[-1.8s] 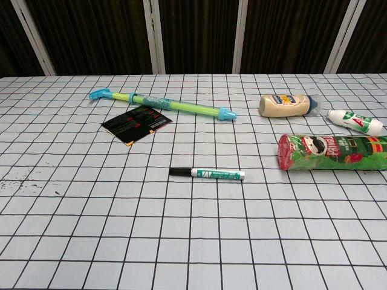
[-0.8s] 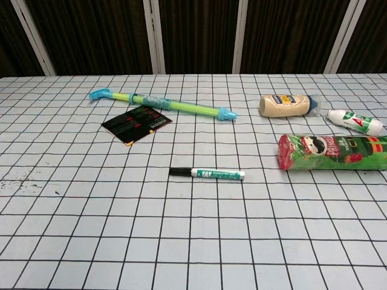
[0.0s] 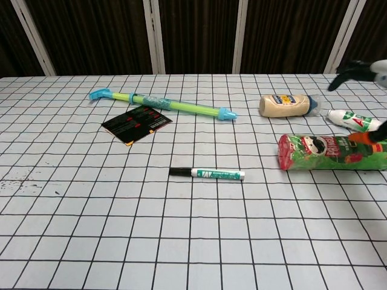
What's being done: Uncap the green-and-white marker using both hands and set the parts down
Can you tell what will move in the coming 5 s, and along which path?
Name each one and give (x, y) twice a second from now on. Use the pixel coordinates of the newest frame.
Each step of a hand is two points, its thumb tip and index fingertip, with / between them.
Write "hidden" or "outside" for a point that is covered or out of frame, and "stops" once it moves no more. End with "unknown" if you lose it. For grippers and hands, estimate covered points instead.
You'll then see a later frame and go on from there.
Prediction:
green-and-white marker: (215, 174) (215, 174) (215, 174) (215, 174) (217, 173) (219, 173) (218, 158) (219, 117) (192, 84) (149, 77) (128, 81)
black marker cap: (180, 172) (180, 172) (180, 172) (180, 171) (182, 172) (184, 173) (182, 158) (182, 118) (152, 85) (105, 77) (81, 81)
right robot hand: (351, 137)/(330, 89) (231, 157)/(220, 121) (223, 171)/(218, 147) (221, 176)/(220, 161) (225, 177)/(225, 165) (227, 179)/(227, 168) (226, 164)/(226, 153) (227, 123)/(227, 112) (201, 90)/(202, 79) (159, 83)/(161, 71) (138, 88)/(140, 74)

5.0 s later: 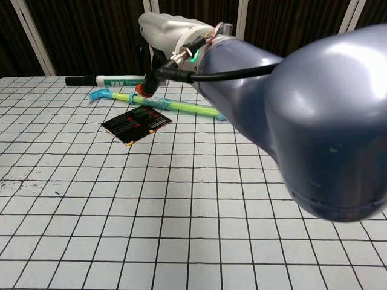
green-and-white marker: (128, 81) (127, 78) (126, 77) (126, 77) (127, 76) (129, 77) (130, 77) (129, 76) (130, 76) (134, 76) (137, 76)
black marker cap: (81, 81) (78, 78) (77, 77) (77, 77) (78, 77) (80, 78) (81, 77) (80, 76) (81, 76) (86, 76) (90, 76)
left robot hand: outside (34, 92)/(45, 59) (49, 92)/(58, 66) (68, 90)/(76, 68) (77, 87)/(82, 68) (77, 86)/(82, 68) (77, 85)/(82, 68) (77, 86)/(82, 68) (77, 85)/(81, 68) (79, 83)/(82, 68) (80, 85)/(87, 63)
right robot hand: (138, 88)/(140, 74) (138, 84)/(139, 71) (137, 83)/(139, 70) (137, 83)/(139, 70) (138, 82)/(140, 69) (140, 83)/(141, 70) (140, 83)/(142, 70) (140, 82)/(141, 69) (140, 82)/(142, 69) (143, 82)/(146, 69) (146, 82)/(149, 69)

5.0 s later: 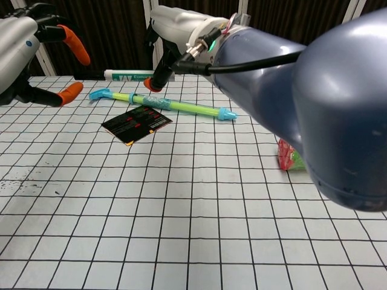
green-and-white marker: (137, 76) (139, 77) (139, 78) (140, 80) (140, 80) (140, 79) (142, 79) (158, 87) (185, 135) (185, 167) (179, 164)
black marker cap: (90, 76) (92, 77) (93, 78) (93, 79) (93, 80) (92, 80) (88, 80) (73, 89) (47, 124) (57, 143) (57, 143)
left robot hand: (80, 85)/(87, 63) (82, 86)/(87, 68) (84, 86)/(88, 71) (85, 86)/(88, 72) (85, 87)/(88, 73) (85, 87)/(87, 73) (81, 87)/(83, 73) (65, 95)/(68, 81) (38, 128)/(41, 106) (44, 143)/(46, 80) outside
right robot hand: (146, 82)/(149, 69) (148, 83)/(151, 70) (149, 84)/(152, 71) (149, 86)/(152, 73) (149, 87)/(152, 74) (151, 86)/(153, 73) (155, 85)/(157, 72) (174, 94)/(175, 81) (201, 139)/(200, 120) (215, 150)/(208, 101) (264, 97)/(259, 56)

